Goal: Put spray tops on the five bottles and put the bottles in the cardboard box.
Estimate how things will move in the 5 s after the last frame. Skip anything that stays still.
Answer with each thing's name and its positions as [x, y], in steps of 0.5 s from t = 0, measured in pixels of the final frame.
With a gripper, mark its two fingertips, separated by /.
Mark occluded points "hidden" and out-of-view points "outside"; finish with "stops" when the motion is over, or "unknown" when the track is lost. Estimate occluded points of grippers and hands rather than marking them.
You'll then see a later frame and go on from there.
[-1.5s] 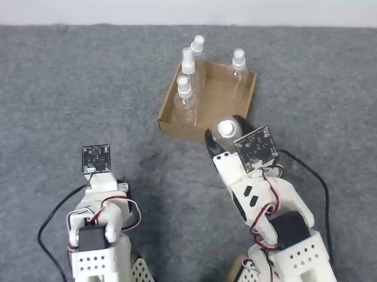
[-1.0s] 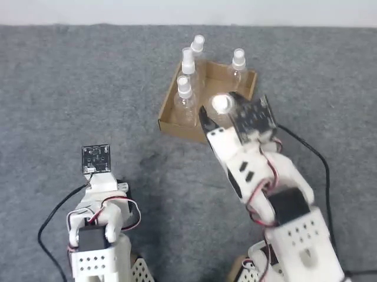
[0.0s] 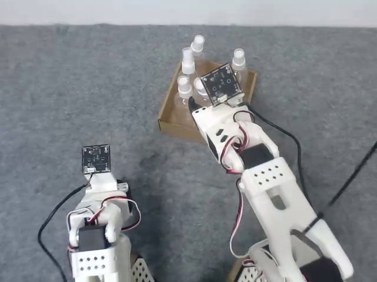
clear spray bottle: [205, 99] [211, 101] [217, 102] [222, 104] [227, 104] [227, 104] [228, 103] stops
right gripper: [191, 98]/[216, 88] [198, 99]/[222, 90] [204, 100]/[228, 93] [210, 101]/[233, 95] [214, 103]/[236, 97] [214, 105]/[236, 98] [216, 109]/[239, 102] [218, 112]/[240, 105] [220, 113]/[241, 107] [222, 112]/[242, 107] [223, 111]/[241, 106]

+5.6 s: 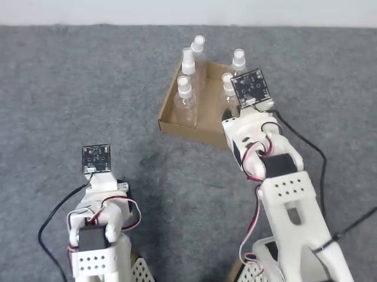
right gripper: [228, 108]/[240, 106] [239, 107]/[248, 106] [247, 110]/[257, 108] [265, 108]/[274, 107] [271, 113]/[286, 111] [268, 116]/[311, 111] [260, 124]/[277, 123] [254, 136]/[262, 136] [252, 150]/[259, 149] [250, 164]/[258, 163] [249, 179]/[257, 178]

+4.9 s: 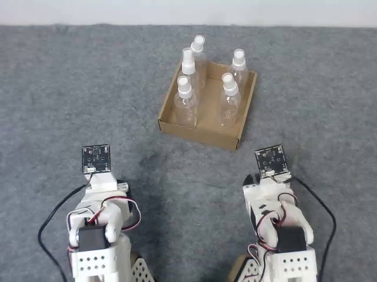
right gripper: [249, 175]/[257, 174] [250, 192]/[258, 191] stops

